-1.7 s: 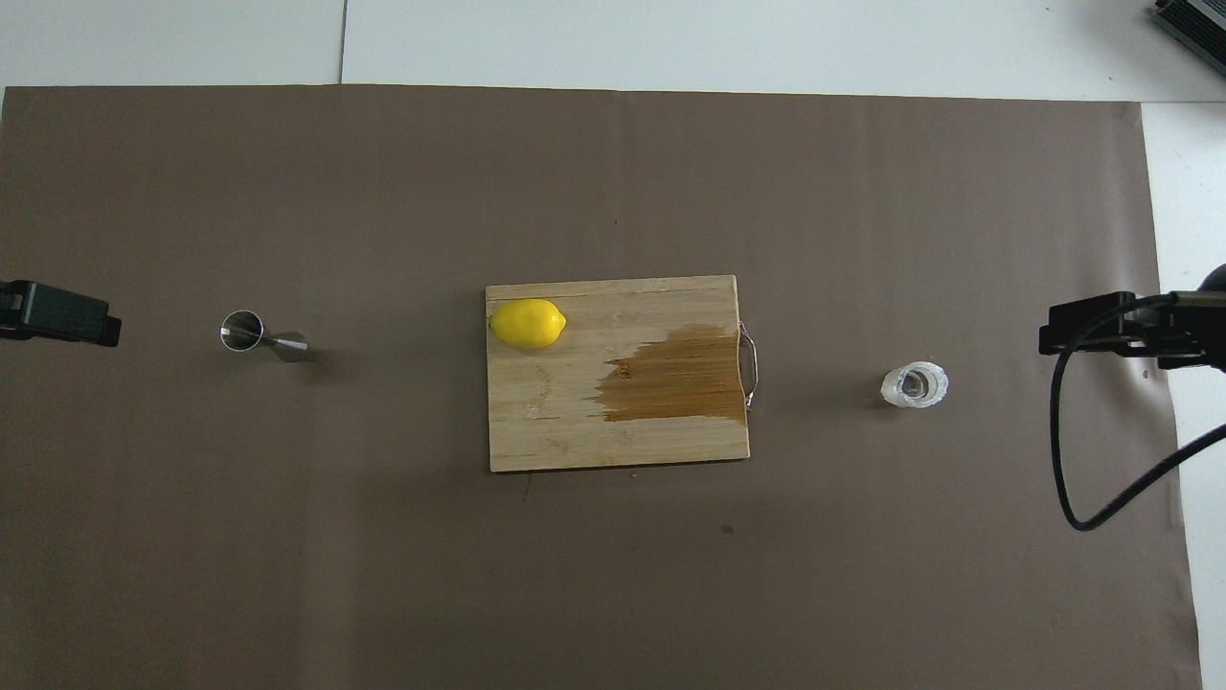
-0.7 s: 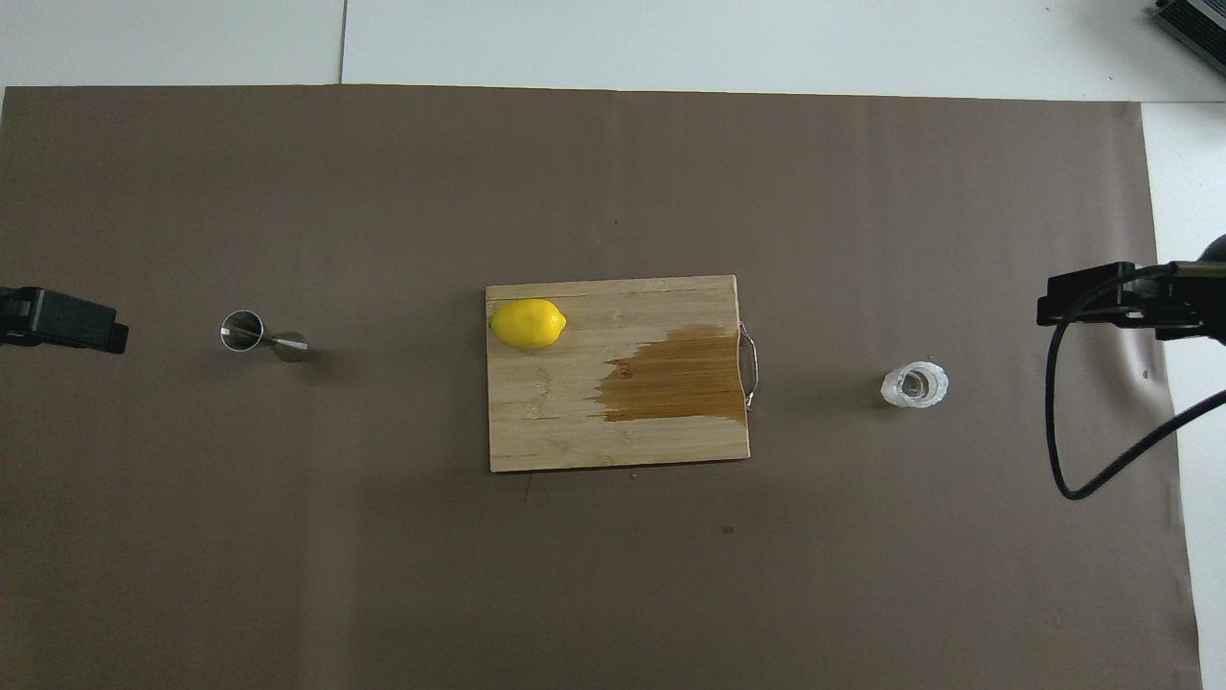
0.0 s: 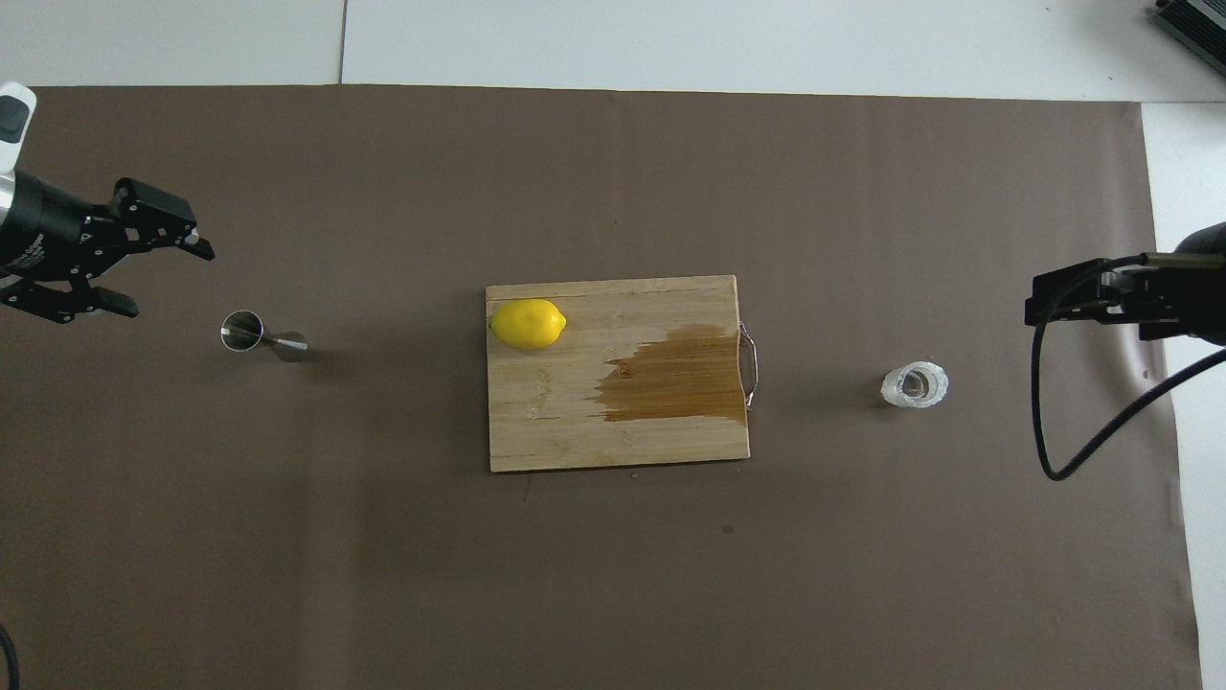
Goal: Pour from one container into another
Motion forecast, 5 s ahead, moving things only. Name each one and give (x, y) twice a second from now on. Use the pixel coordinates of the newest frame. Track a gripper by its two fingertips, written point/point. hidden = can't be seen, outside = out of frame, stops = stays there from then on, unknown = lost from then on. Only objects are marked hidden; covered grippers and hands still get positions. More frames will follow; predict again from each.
steel jigger: (261, 337) (261, 337) (261, 337) (261, 337) (261, 337) (261, 337) (261, 337) (263, 337) (268, 312) (309, 244) (440, 240)
robot's left gripper: (203, 253)/(129, 305) (189, 252)/(181, 336) (170, 289)/(204, 354) (199, 304)/(237, 362) (216, 307)/(253, 367) (221, 306)/(258, 365) (226, 303)/(263, 363) (254, 312)/(274, 344) (248, 299)/(268, 331) (310, 202)/(330, 234) (490, 213)/(517, 244)
robot's right gripper: (1140, 325)/(1033, 312) (1135, 330)/(1029, 319) (1135, 332)/(1028, 321) (1131, 334)/(1025, 323) (1125, 347)/(1020, 337) stops

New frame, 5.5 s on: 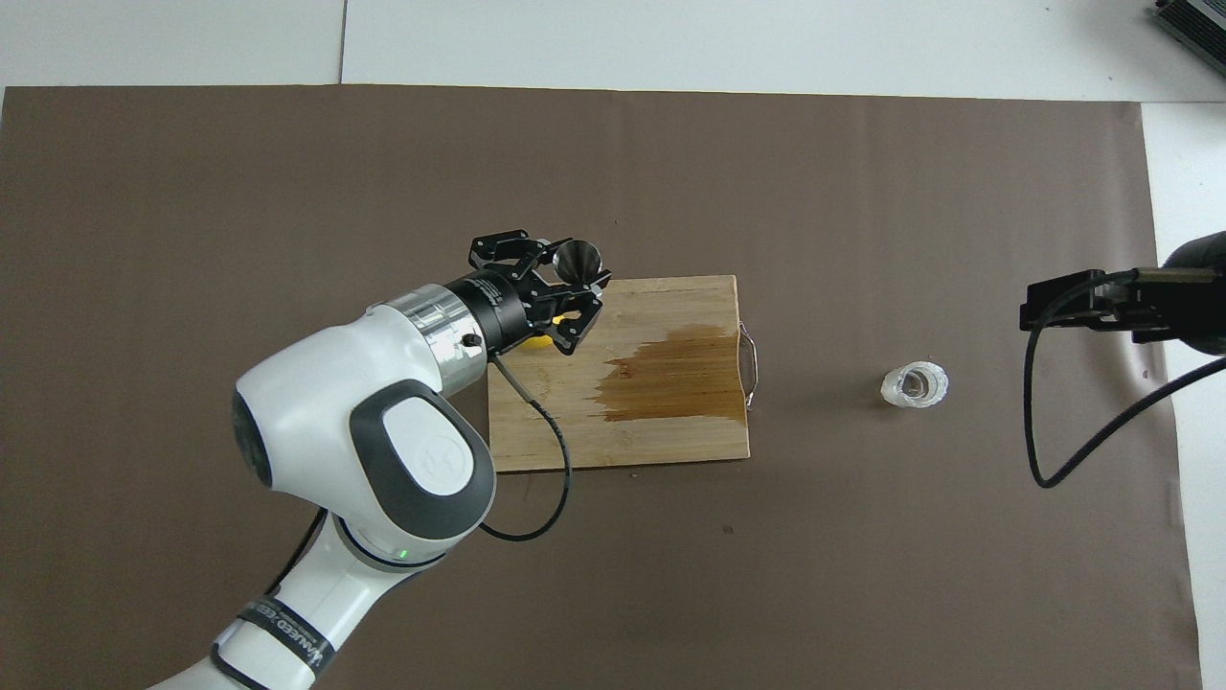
steel jigger: (580, 266) (653, 330) (677, 346) (691, 366) (690, 378) stops
small clear glass: (914, 385) (914, 385) (914, 385) (914, 385) (914, 385) (914, 385) (914, 385) (914, 382) (891, 361) (808, 344) (754, 360)
robot's left gripper: (620, 291)/(655, 313) (650, 313)/(686, 333) (681, 339)/(714, 361) (673, 336)/(724, 373) (671, 307)/(740, 356) (643, 258)/(700, 325) (551, 163)/(594, 246) (453, 89)/(464, 172) (417, 74)/(389, 137) (361, 192)/(287, 204) (247, 309)/(156, 303)
robot's right gripper: (1137, 327)/(1032, 316) (1095, 315)/(1004, 342) (1076, 314)/(1036, 392) (990, 306)/(998, 386) (941, 333)/(961, 403) (920, 354)/(939, 420) (899, 356)/(914, 420) (902, 359)/(908, 394) (865, 333)/(869, 371) (790, 328)/(791, 369) (757, 342)/(759, 383)

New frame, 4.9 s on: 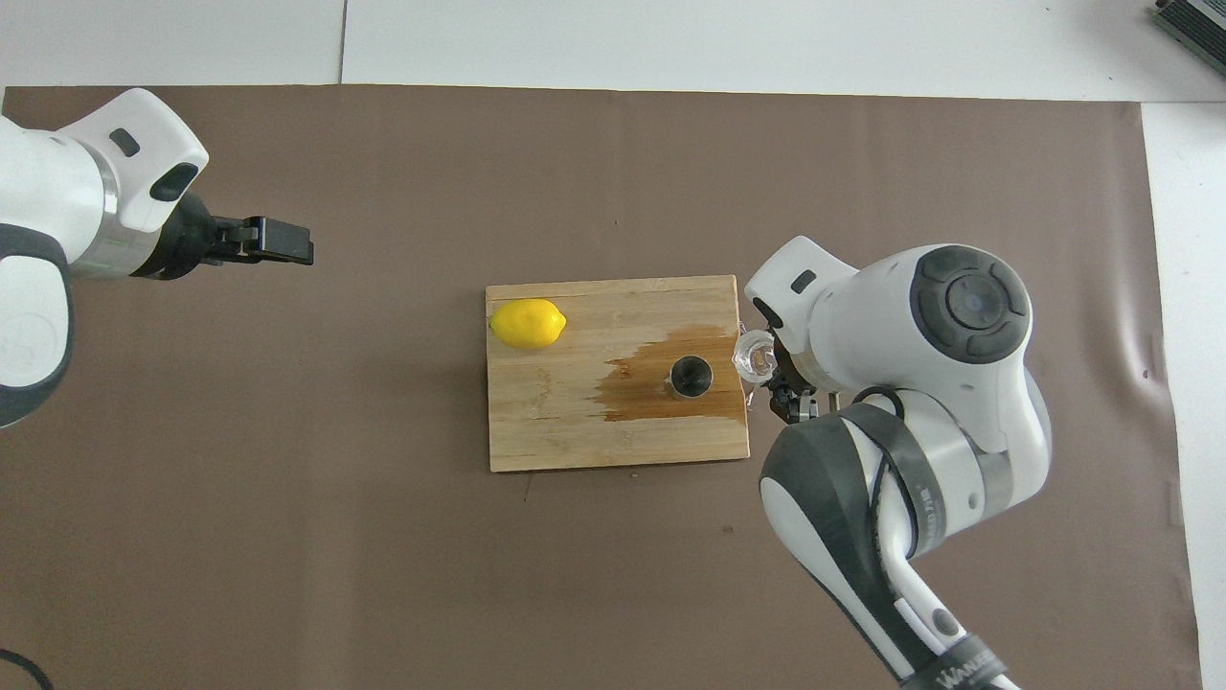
robot's left gripper: (277, 281)/(190, 280) (207, 319)/(110, 311) (189, 324)/(87, 316) (133, 346)/(21, 339) (125, 366)/(11, 359) stops
robot's right gripper: (760, 341)/(762, 382) (749, 343)/(753, 385) (752, 337)/(757, 378) (738, 343)/(745, 384) (738, 343)/(745, 384) (731, 345)/(739, 386) (738, 343)/(745, 384) stops

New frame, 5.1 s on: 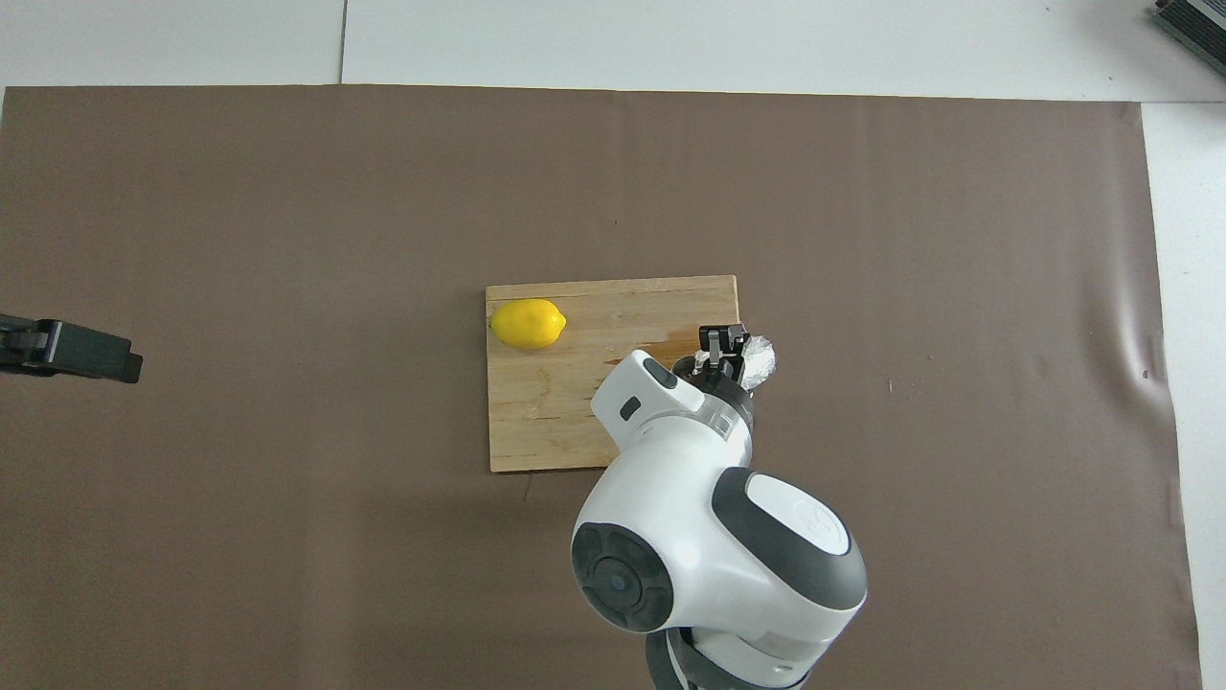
small clear glass: (745, 360) (745, 362) (755, 362) hidden (814, 365) (874, 366) (895, 377) stops
robot's right gripper: (739, 338)/(743, 379) (737, 342)/(739, 382) (748, 343)/(745, 384) (771, 345)/(770, 386) (833, 334)/(838, 373) (878, 341)/(887, 378) (886, 359)/(895, 394) (885, 368)/(894, 406) (891, 347)/(904, 414) (906, 330)/(903, 408) (944, 263)/(906, 343)

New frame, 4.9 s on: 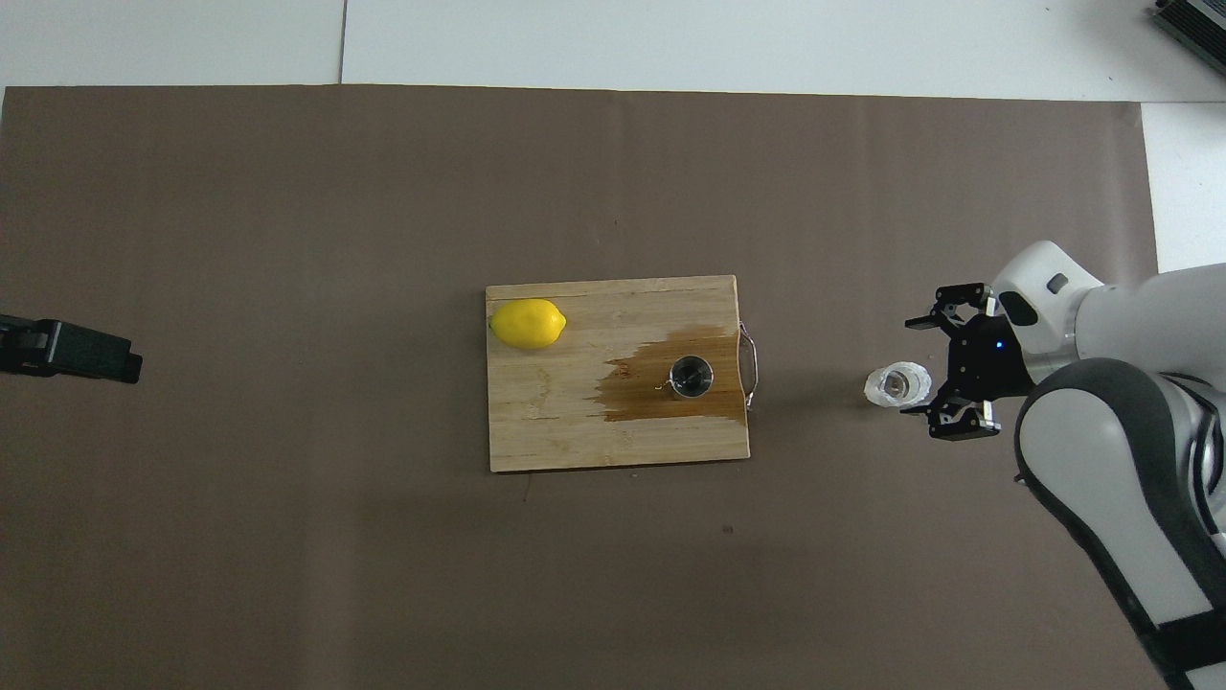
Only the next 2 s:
robot's right gripper: (938, 276)/(910, 358) (988, 221)/(927, 295) (1067, 205)/(970, 241) (1086, 276)/(976, 271) (1103, 301)/(993, 292)

